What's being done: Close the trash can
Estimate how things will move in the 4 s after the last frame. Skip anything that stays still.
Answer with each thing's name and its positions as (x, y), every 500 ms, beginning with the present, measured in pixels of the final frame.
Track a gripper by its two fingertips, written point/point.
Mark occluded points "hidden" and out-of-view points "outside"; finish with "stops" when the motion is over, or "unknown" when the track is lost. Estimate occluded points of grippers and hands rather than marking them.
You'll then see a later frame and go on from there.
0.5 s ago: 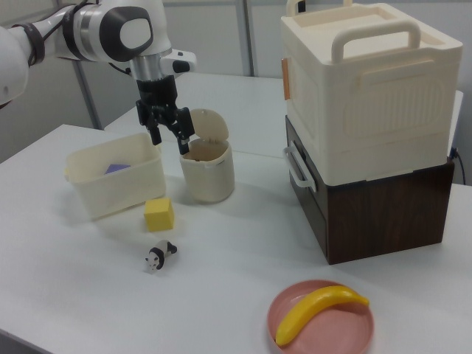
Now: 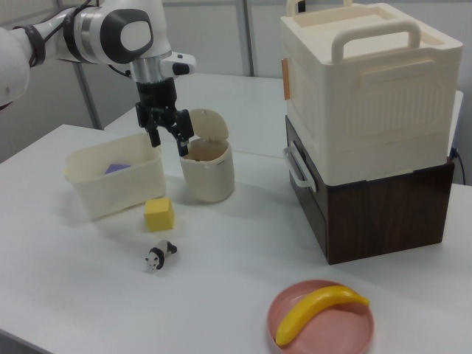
cream trash can lid: (209, 125) (209, 125) (209, 125) (208, 127) (205, 132) (203, 137) (204, 148) stops
black robot gripper: (156, 146)/(184, 156) (171, 128)/(189, 135) (186, 110)/(195, 114) (196, 106)/(199, 108) (199, 119)/(202, 121) (202, 132)/(206, 133) (198, 148)/(201, 149) (180, 147)/(193, 150) (158, 142)/(184, 147)

